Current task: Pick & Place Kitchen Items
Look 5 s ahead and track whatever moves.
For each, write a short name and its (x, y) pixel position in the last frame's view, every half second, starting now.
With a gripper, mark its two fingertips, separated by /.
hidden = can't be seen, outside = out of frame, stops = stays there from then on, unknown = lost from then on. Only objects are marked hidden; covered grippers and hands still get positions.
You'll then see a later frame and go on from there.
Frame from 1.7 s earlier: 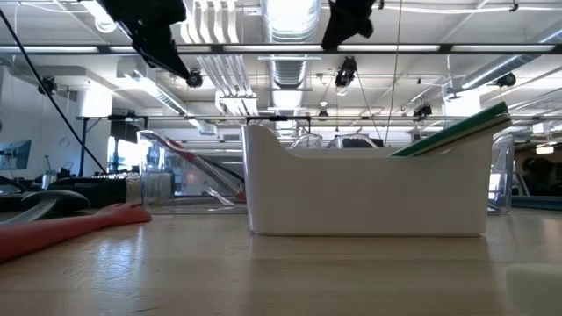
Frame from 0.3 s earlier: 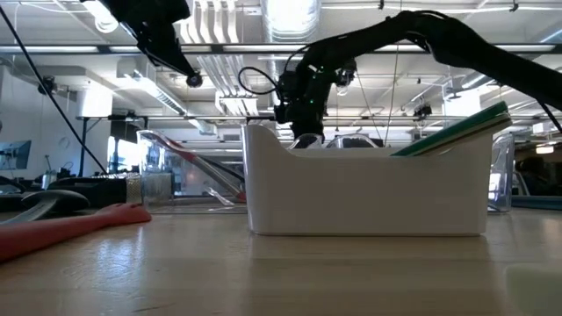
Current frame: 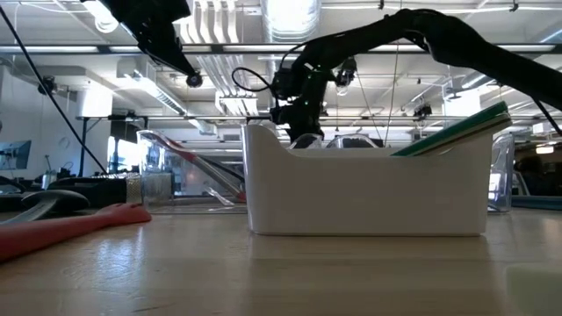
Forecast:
robot's right gripper: (294, 162)/(298, 164) (286, 171)/(290, 172) (287, 181)/(292, 182) (299, 191)/(305, 193) (293, 185)/(297, 186) (296, 177)/(301, 175) (295, 190)/(299, 189) (297, 191)/(300, 192) (286, 191)/(290, 190) (287, 194)/(291, 196) (290, 193)/(295, 195)

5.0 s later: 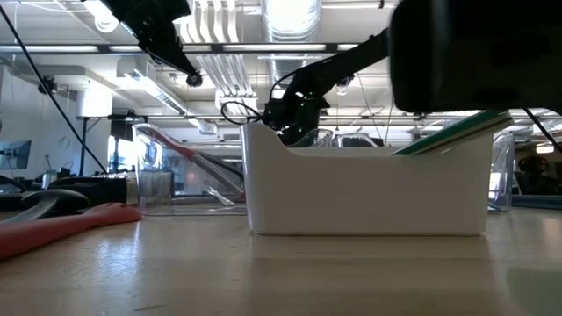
pink utensil with clear handle: hidden hidden hidden hidden hidden hidden (285, 128) (314, 61) (362, 106) (383, 137) hidden
robot's left gripper: (195, 75)/(194, 74) (195, 75)/(194, 74) (195, 75)/(194, 74) (194, 76)/(193, 75) (194, 76)/(193, 75) (194, 76)/(193, 75) (192, 77)/(192, 76) (190, 79)/(190, 78) (187, 85)/(186, 84) stops
robot's right gripper: (291, 193)/(295, 195) (310, 197)/(313, 198) (321, 201)/(323, 200) (322, 202)/(324, 203) (322, 204)/(323, 204) (315, 189)/(315, 189) (306, 142)/(306, 142) (336, 74)/(336, 74) (390, 115)/(390, 115) (428, 162)/(429, 163) (439, 183)/(439, 183)

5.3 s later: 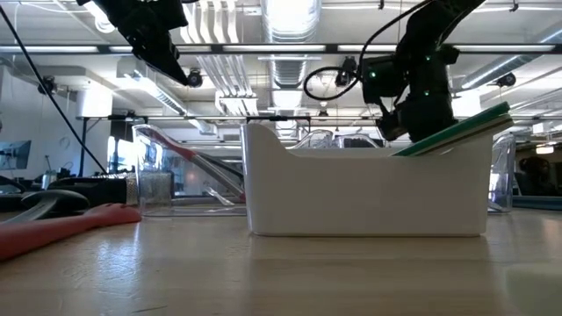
flat green stick: (220, 198) (220, 198) (220, 198) (220, 198) (220, 198) (220, 198) (220, 198) (220, 198) (221, 190) (224, 141) (251, 66)
robot's left gripper: (188, 84)/(187, 83) (204, 86)/(204, 85) (219, 127)/(220, 127) (212, 146)/(207, 147) (220, 161)/(210, 163) (220, 177)/(210, 179) (220, 192)/(212, 194) (216, 201)/(208, 202) (221, 192)/(217, 193) (220, 147)/(218, 147) (241, 84)/(240, 83)
robot's right gripper: (439, 184)/(440, 185) (397, 121)/(400, 126) (389, 93)/(391, 96) (383, 95)/(385, 98) (378, 94)/(379, 96) (378, 94)/(378, 96) (375, 93)/(375, 95) (377, 105)/(376, 107) (382, 119)/(381, 120) (378, 110)/(378, 111) (373, 107)/(374, 108)

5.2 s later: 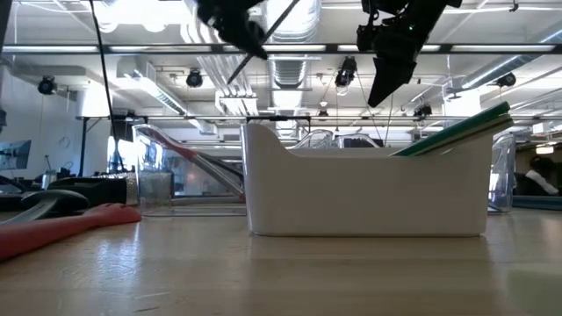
flat green stick: (263, 40) (301, 37) (358, 55) (378, 76) (374, 135) (383, 146) (393, 153) (397, 156) stops
robot's left gripper: (263, 58)/(261, 57) (321, 23)/(316, 21) (362, 74)/(358, 71) (352, 121)/(346, 118) (343, 181)/(337, 182) (344, 184)/(338, 184) (344, 154)/(320, 151) (292, 46)/(274, 37) (195, 67)/(180, 60) (131, 127)/(107, 128) (100, 153)/(81, 147)
robot's right gripper: (370, 105)/(371, 107) (372, 103)/(373, 104) (371, 74)/(374, 75) (370, 61)/(374, 62) stops

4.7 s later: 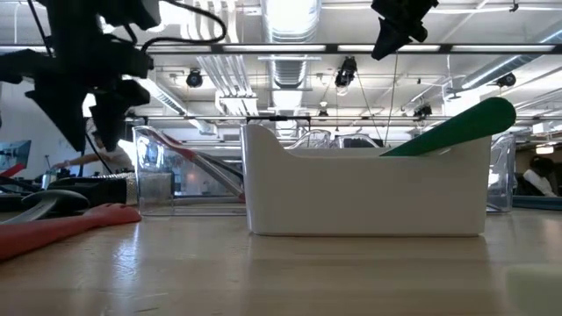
dark grey serving spoon: (40, 207) (40, 207) (40, 207) (40, 207) (40, 207) (22, 208) (8, 208) (4, 206) (4, 206) (6, 206) (14, 205)
red and steel tongs: (200, 163) (200, 163) (200, 163) (200, 163) (203, 163) (211, 164) stops
robot's left gripper: (114, 148)/(87, 149) (77, 157)/(68, 147) (82, 167)/(56, 159) (32, 193)/(39, 192) (32, 194)/(56, 194) (54, 208)/(94, 206) (57, 185)/(95, 181) outside outside outside outside
robot's right gripper: (372, 59)/(375, 60) (372, 59)/(376, 61) (372, 59)/(375, 60) (372, 59)/(376, 61) (376, 62)/(379, 64) (381, 65)/(383, 65) (381, 66)/(383, 67) (382, 68)/(383, 69) stops

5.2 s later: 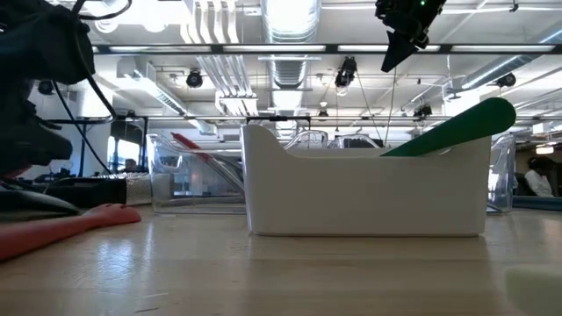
dark grey serving spoon: (22, 203) (25, 203) (63, 113) (121, 99) (178, 85) (228, 74) (230, 77) (239, 58) (270, 42) (280, 23) (283, 19)
robot's left gripper: outside outside (34, 142)/(40, 140) (163, 6)/(164, 3) (205, 16)/(205, 21) (232, 72)/(230, 77) (233, 66)/(231, 72) (257, 48)/(255, 55) (279, 35)/(276, 43) (288, 16)/(287, 24) (289, 13)/(288, 21)
robot's right gripper: (382, 72)/(384, 72) (382, 72)/(384, 73) (384, 76)/(385, 76) (383, 76)/(385, 77) (386, 77)/(388, 78) (385, 77)/(388, 79) (342, 48)/(345, 52) (285, 36)/(288, 44) (270, 21)/(271, 31) (267, 11)/(267, 23) (267, 10)/(268, 30)

